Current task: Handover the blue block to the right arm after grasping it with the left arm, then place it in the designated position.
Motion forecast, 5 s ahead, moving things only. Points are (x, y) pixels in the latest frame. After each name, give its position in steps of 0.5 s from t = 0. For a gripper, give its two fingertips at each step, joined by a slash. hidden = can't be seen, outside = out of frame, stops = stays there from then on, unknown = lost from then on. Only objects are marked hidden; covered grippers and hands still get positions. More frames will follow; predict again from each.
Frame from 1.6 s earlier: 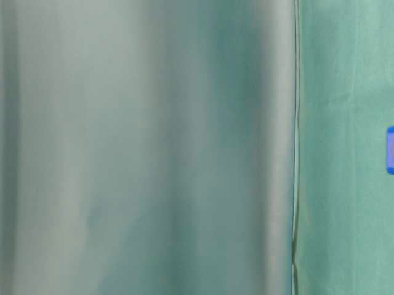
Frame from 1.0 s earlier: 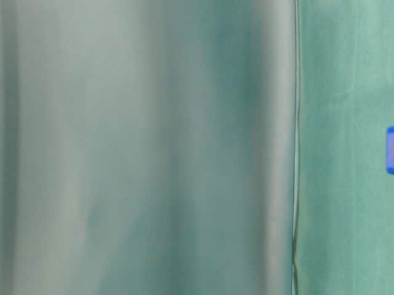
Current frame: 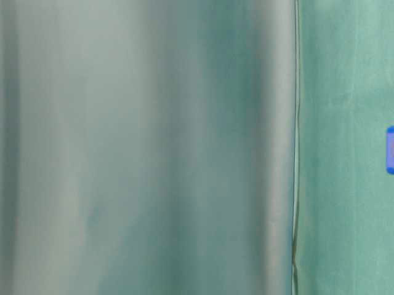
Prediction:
left gripper: outside outside outside (69, 174)/(90, 170) (119, 165)/(134, 164) (137, 162)/(148, 162) (153, 160)/(160, 160) (160, 159)/(166, 159) (178, 155)/(182, 156) (227, 149)/(229, 150) (352, 142)/(350, 145)

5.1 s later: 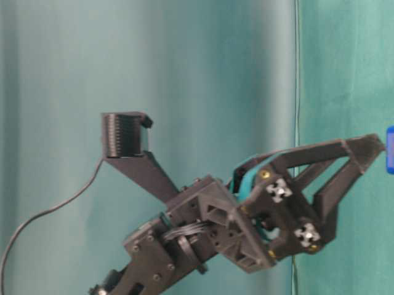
blue block: (391, 150) (391, 150) (391, 150) (391, 150) (345, 152) (231, 150) (110, 155) (106, 156) stops
left gripper: (380, 141)/(378, 144) (386, 145)/(385, 147) (393, 149)/(393, 151) (393, 150)/(393, 151) (360, 149)/(359, 151) (249, 146)/(250, 152) (120, 147)/(128, 157) (116, 149)/(125, 158) stops

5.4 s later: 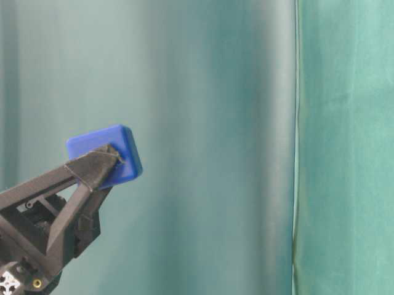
blue block: (104, 157) (69, 166) (55, 176) (42, 186) (40, 189) (41, 189) (42, 189) (42, 189) (42, 189) (43, 190) (46, 191)
left gripper: (114, 150)/(123, 159) (73, 159)/(88, 169) (58, 168)/(76, 176) (42, 177)/(65, 183) (39, 179)/(63, 184) (40, 180)/(64, 185) (41, 180)/(64, 185) (41, 180)/(64, 185) (41, 180)/(64, 185) (42, 181)/(65, 186) (46, 182)/(68, 187)
right gripper: outside outside outside outside outside outside outside outside outside (62, 58)/(0, 75) (83, 165)/(2, 186)

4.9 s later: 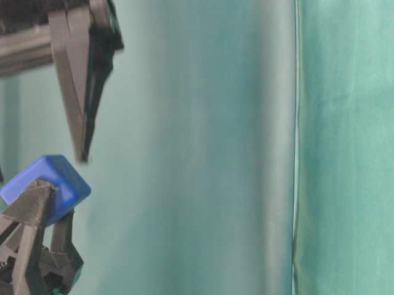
blue block: (46, 191) (46, 192) (47, 192) (49, 191) (53, 186) (56, 164) (57, 144) (54, 130) (46, 124) (37, 118) (39, 117)
left gripper: (46, 182)/(68, 187) (46, 183)/(69, 187) (48, 183)/(71, 187) (52, 182)/(73, 187) (53, 195)/(75, 192) (45, 233)/(74, 218) (41, 252)/(73, 232) (40, 256)/(72, 236) stops
right gripper: (83, 161)/(0, 182) (89, 188)/(11, 209) (94, 205)/(19, 226) (96, 205)/(23, 227) (99, 198)/(28, 222) (102, 175)/(33, 198) (99, 155)/(37, 177) (86, 143)/(36, 162) (62, 142)/(32, 151) (39, 141)/(28, 141) (38, 140)/(31, 138)

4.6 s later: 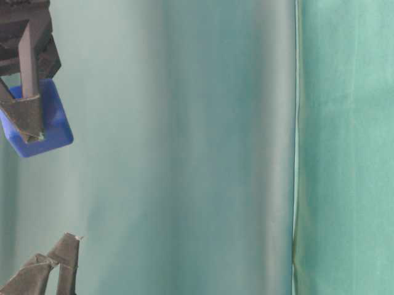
blue block: (36, 117) (40, 117) (43, 116) (76, 103) (120, 94) (154, 99) (247, 127) (345, 149) (384, 168) (386, 170) (385, 171)
right gripper: (34, 141)/(28, 139) (39, 140)/(32, 138) (43, 139)/(35, 137) (80, 126)/(70, 127) (130, 116)/(118, 118) (172, 121)/(159, 121) (272, 144)/(257, 141) (373, 168)/(359, 164) (393, 187)/(393, 182) (393, 190)/(393, 184) (393, 191)/(393, 186)

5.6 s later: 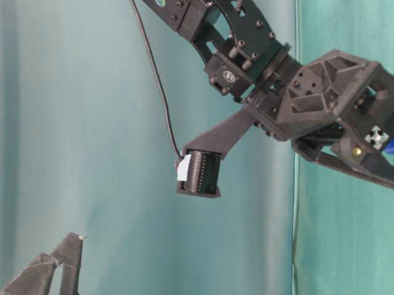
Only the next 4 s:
blue block: (390, 138) (388, 129) stops
right gripper: (393, 200)/(393, 191) (364, 192)/(355, 186) (205, 159)/(203, 157) (176, 150)/(174, 148) (133, 99)/(135, 96) (106, 72)/(108, 68) (102, 66)/(104, 61) (103, 66)/(105, 61) (107, 65)/(109, 60)

